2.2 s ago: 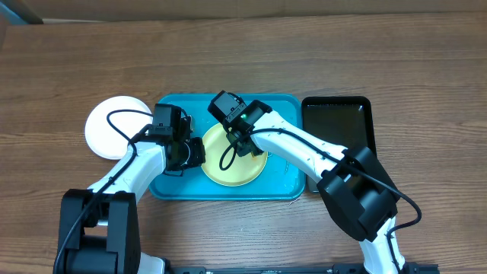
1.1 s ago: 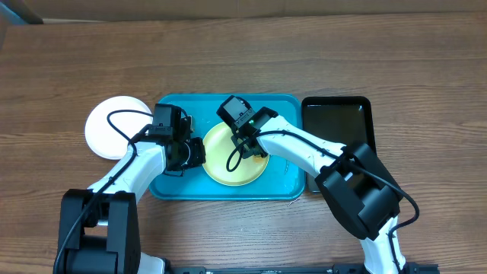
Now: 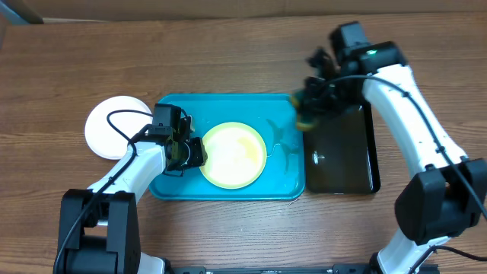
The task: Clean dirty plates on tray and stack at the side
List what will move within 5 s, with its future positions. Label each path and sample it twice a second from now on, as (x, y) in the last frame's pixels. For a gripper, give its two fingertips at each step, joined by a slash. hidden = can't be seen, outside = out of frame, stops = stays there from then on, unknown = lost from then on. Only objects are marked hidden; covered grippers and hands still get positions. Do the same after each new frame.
yellow plate: (233, 155) (233, 157) (232, 159) (232, 148) (244, 114) (287, 113) (313, 122) (317, 122) (320, 122) (252, 119) (166, 115)
green and yellow sponge: (303, 111) (322, 123) (340, 135) (352, 142) stops
robot's left gripper: (195, 158)/(204, 156) (195, 158)/(205, 156) (198, 160)/(202, 159) (195, 152)/(196, 152) (197, 112)/(197, 112) (258, 106)/(258, 106) (306, 117)/(306, 117) (326, 115)/(326, 115) (304, 115)/(304, 115) (258, 103)/(258, 103) (135, 116)/(135, 116)
robot's right gripper: (305, 112)/(305, 112) (347, 133)/(349, 133) (341, 111)/(374, 120) (388, 80)/(424, 98) stops

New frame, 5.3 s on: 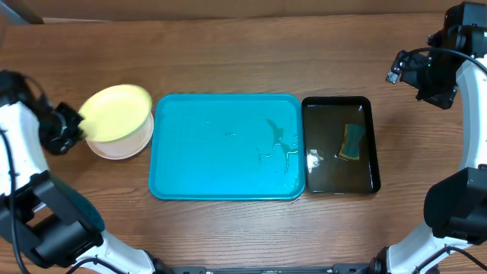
yellow plate: (115, 113) (107, 118) (119, 127) stops
robot's left gripper: (82, 136)/(82, 135) (78, 139)/(78, 138) (91, 136)/(111, 112) (113, 125)/(140, 104) (109, 127)/(137, 106) stops
robot's right gripper: (388, 80)/(424, 98) (388, 80)/(424, 98) (388, 80)/(424, 98) (388, 80)/(424, 98) (388, 80)/(424, 98) (382, 79)/(419, 97) (421, 81)/(474, 97) (450, 205)/outside (451, 212)/outside (402, 169)/(463, 151) (357, 155)/(402, 141)

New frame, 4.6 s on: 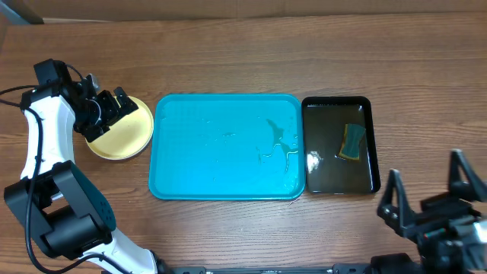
robot's left gripper: (109, 127)/(136, 107) (109, 127)/(136, 107) (109, 127)/(136, 107) (109, 127)/(136, 107) (109, 127)/(136, 107) (115, 122)/(145, 104) (145, 95)/(193, 99) (128, 161)/(178, 169) (106, 161)/(165, 176) (118, 149)/(165, 153) (126, 158)/(165, 152)
robot's right gripper: (392, 167)/(450, 149) (352, 155)/(395, 142) (342, 160)/(382, 151) stops

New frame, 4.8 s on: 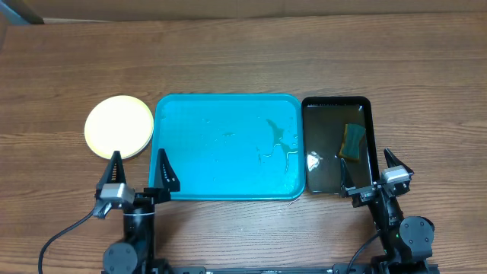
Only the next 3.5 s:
robot's left gripper: (119, 152)/(161, 150) (130, 164)/(169, 159) stops

